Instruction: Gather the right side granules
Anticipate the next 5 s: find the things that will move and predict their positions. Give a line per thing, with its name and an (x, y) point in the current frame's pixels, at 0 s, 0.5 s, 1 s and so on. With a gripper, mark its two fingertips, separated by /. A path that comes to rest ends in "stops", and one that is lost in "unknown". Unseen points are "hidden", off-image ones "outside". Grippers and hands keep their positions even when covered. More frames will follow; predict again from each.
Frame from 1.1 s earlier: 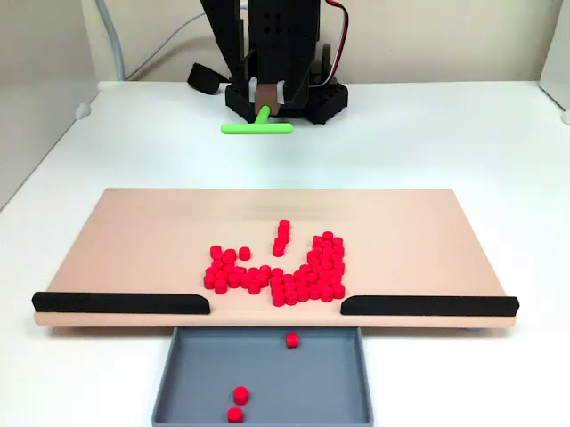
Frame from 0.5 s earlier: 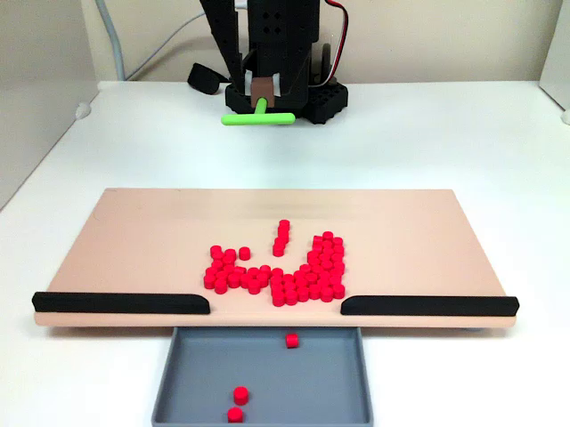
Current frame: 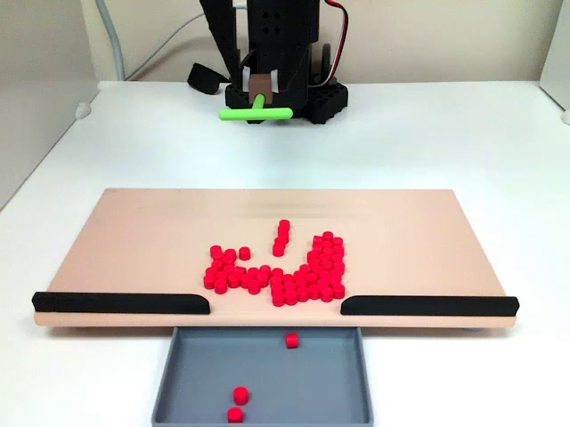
green T-shaped pusher with brown handle: (257, 101) (256, 104) (257, 103) (259, 113) (225, 122) (171, 144) (137, 182) (125, 217) (137, 233) (138, 246) (150, 251)
gripper: (245, 86)/(261, 86) (241, 90)/(258, 90) (248, 87)/(263, 88) (249, 96)/(262, 96) (206, 104)/(221, 104) (133, 126)/(146, 122) (96, 176)/(107, 170) (81, 216)/(92, 208) (90, 229)/(100, 220) (91, 247)/(101, 237) (105, 251)/(114, 242)

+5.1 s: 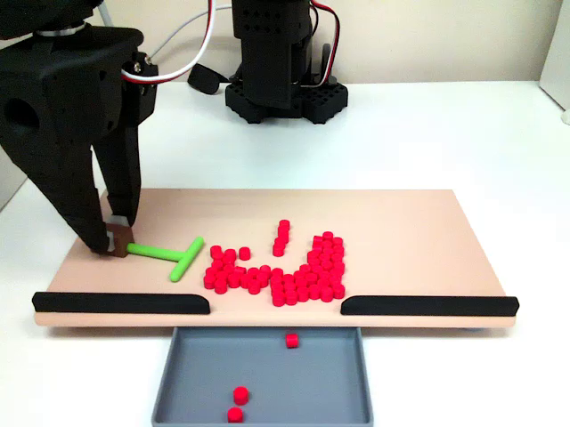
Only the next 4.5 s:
green T-shaped pusher with brown handle: (153, 252) (177, 259) (193, 263) (202, 266) (196, 259) (149, 211) (169, 141) (237, 107) (254, 113) (279, 122)
gripper: (108, 252)/(117, 243) (132, 259)/(140, 250) (148, 263)/(156, 253) (156, 265)/(165, 255) (162, 266)/(171, 255) (85, 205)/(99, 198) (140, 124)/(158, 122) (230, 90)/(244, 91) (250, 95)/(263, 96) (265, 103)/(281, 104)

